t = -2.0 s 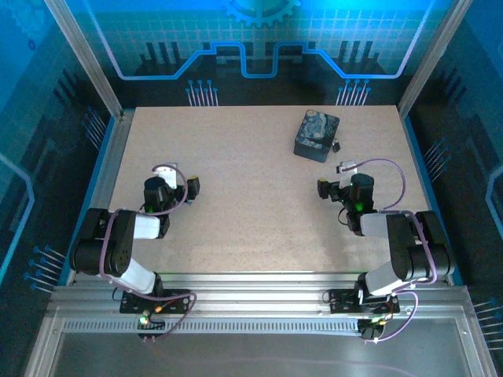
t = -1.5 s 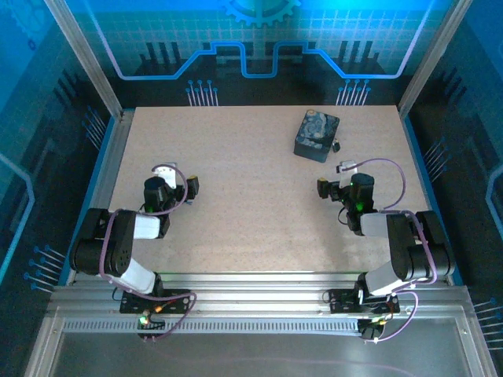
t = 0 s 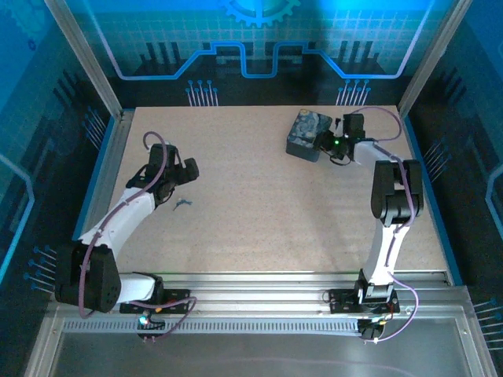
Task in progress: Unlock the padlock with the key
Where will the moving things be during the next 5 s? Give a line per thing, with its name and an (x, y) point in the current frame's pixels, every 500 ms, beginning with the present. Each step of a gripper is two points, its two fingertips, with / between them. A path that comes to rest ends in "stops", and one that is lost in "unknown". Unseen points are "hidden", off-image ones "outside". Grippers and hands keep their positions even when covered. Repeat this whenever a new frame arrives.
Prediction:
blue patterned tin box: (309, 135) (277, 146) (254, 158) (244, 163) stops
small silver keys on a ring: (182, 203) (182, 203) (182, 203) (182, 203) (182, 203) (182, 203) (182, 203) (182, 203) (185, 205) (188, 206) (193, 206)
robot's left gripper: (163, 175)/(190, 167) (169, 174)/(196, 165) (183, 188)/(206, 178) (171, 201)/(186, 192) (176, 205)/(185, 200) (182, 204)/(184, 203) (169, 199)/(184, 192) (177, 200)/(186, 196) (188, 200)/(191, 199) (185, 198)/(192, 196) (187, 209)/(193, 208)
robot's right gripper: (315, 143)/(322, 147) (265, 167)/(271, 170) (259, 168)/(268, 173) (271, 172)/(279, 176) (270, 174)/(278, 177) (270, 177)/(278, 180) (270, 178)/(279, 181) stops

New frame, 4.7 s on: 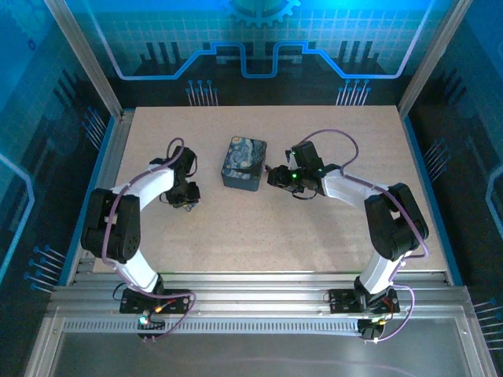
small silver keys on a ring: (189, 207) (197, 206) (208, 205) hidden (301, 218) (301, 218) (300, 218) (298, 218) (296, 218) (296, 210) (294, 207)
robot's left gripper: (186, 204)/(192, 202) (188, 208)/(192, 208) (208, 201)/(208, 201) (289, 212)/(289, 212) (283, 216)/(298, 217) (247, 204)/(263, 203) (245, 208)/(260, 206) (242, 207)/(257, 206) (244, 209)/(258, 208) (267, 204)/(277, 204) (278, 209)/(287, 209)
robot's right gripper: (269, 180)/(278, 183) (270, 182)/(278, 185) (274, 183)/(283, 186) (323, 192)/(331, 198) (321, 204)/(328, 209) (299, 213)/(307, 215) (294, 213)/(301, 214) (296, 214)/(297, 214) (295, 211)/(295, 211) (296, 206)/(296, 206) (293, 203)/(293, 203)

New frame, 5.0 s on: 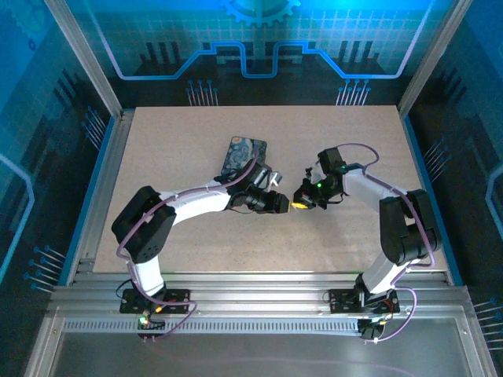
small silver keys on a ring: (294, 207) (297, 213) (299, 218) (299, 218) (297, 217) (293, 216) (289, 213) (289, 213) (289, 214) (288, 216) (287, 209)
robot's left gripper: (278, 209)/(287, 209) (268, 207)/(278, 206) (267, 206)/(276, 204) (263, 207)/(273, 206) (259, 209)/(268, 208) (267, 212)/(276, 210) (279, 210)/(286, 208) (280, 214)/(286, 212) (285, 213)/(287, 212) stops
robot's right gripper: (293, 203)/(293, 203) (302, 213)/(304, 215) (303, 213)/(310, 215) (299, 219)/(307, 219) (301, 218)/(301, 218) (295, 215)/(295, 215) (292, 214)/(292, 214) (292, 213)/(292, 213) (292, 214)/(292, 214) (292, 213)/(295, 215) (293, 194)/(298, 196)

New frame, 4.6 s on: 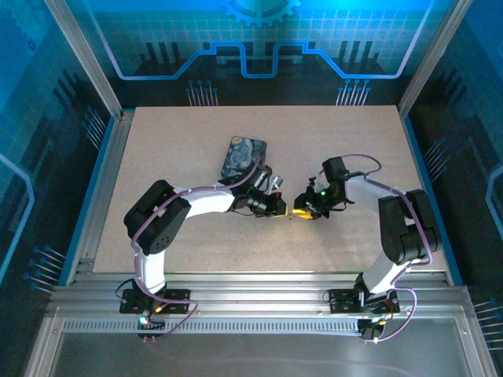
blue patterned tin box: (244, 163) (244, 163) (244, 163) (244, 163) (244, 163) (244, 163) (244, 163) (244, 163) (239, 168) (232, 172) (230, 173)
small dark padlock: (268, 170) hidden hidden (268, 170) (268, 170) (268, 170) (268, 170) (268, 170) (264, 173) (256, 177) (254, 178)
small silver keys on a ring: (289, 217) (287, 207) (281, 200) (277, 196) (275, 194) (275, 195) (277, 197) (279, 199) (276, 203) stops
robot's left gripper: (286, 213)/(286, 213) (283, 205)/(283, 205) (276, 194)/(276, 194) (275, 190)/(275, 190) (271, 189)/(271, 189) (248, 178)/(260, 177) (216, 174)/(233, 171) (219, 170)/(234, 166) (218, 174)/(229, 173) (202, 182)/(218, 179) (219, 197)/(236, 183)
robot's right gripper: (294, 210)/(298, 214) (291, 191)/(295, 192) (283, 191)/(285, 191) (277, 194)/(278, 194) (276, 194)/(276, 194) (278, 195)/(278, 195) (282, 195)/(282, 195) (282, 197)/(282, 197) (279, 202)/(279, 202) stops

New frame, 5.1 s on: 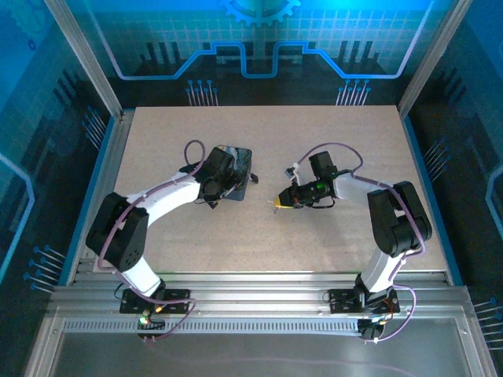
blue patterned tin box: (230, 173) (230, 169) (226, 168) (221, 169) (218, 169) (216, 168) (206, 165) (204, 164) (204, 164) (208, 165) (219, 166)
small dark padlock: (254, 178) (252, 177) (246, 179) (241, 183) hidden hidden hidden hidden hidden hidden (236, 182)
small silver keys on a ring: (274, 205) (275, 206) (275, 207) (277, 206) (283, 202) (288, 198) (288, 199) (287, 200) (287, 200) (284, 201) (280, 194)
robot's left gripper: (219, 198)/(236, 183) (223, 189)/(234, 179) (208, 184)/(218, 180) (195, 191)/(214, 184) (234, 200)/(255, 188) (236, 199)/(251, 185) (213, 188)/(229, 176) (215, 184)/(230, 174) (218, 186)/(228, 179) (222, 186)/(229, 182) (233, 184)/(239, 179)
robot's right gripper: (276, 204)/(276, 204) (276, 205)/(276, 205) (277, 206)/(277, 206) (277, 206)/(277, 206) (287, 200)/(287, 200) (290, 196)/(290, 196) (290, 197)/(290, 197) (289, 198)/(289, 198) (289, 198)/(289, 198) (288, 199)/(288, 199) (285, 193)/(285, 193)

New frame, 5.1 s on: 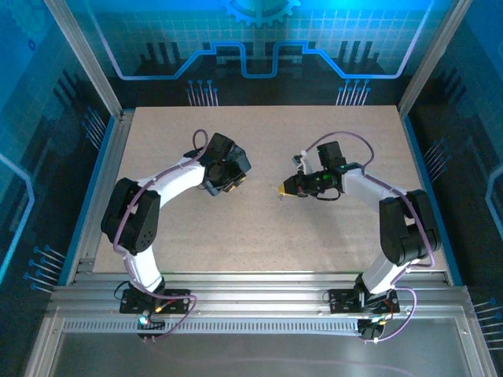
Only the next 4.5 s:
blue patterned tin box: (222, 167) (234, 168) stops
small dark padlock: (236, 182) (244, 180) stops
small silver keys on a ring: (279, 192) (267, 190) (264, 189) (261, 187) (259, 185) stops
robot's left gripper: (235, 184)/(241, 179) (246, 182)/(250, 175) stops
robot's right gripper: (281, 191)/(281, 191) (269, 188)/(269, 188) (266, 183)/(266, 183) (261, 183)/(261, 183) (261, 184)/(261, 184) (263, 187)/(263, 187) (261, 187)/(261, 187) stops

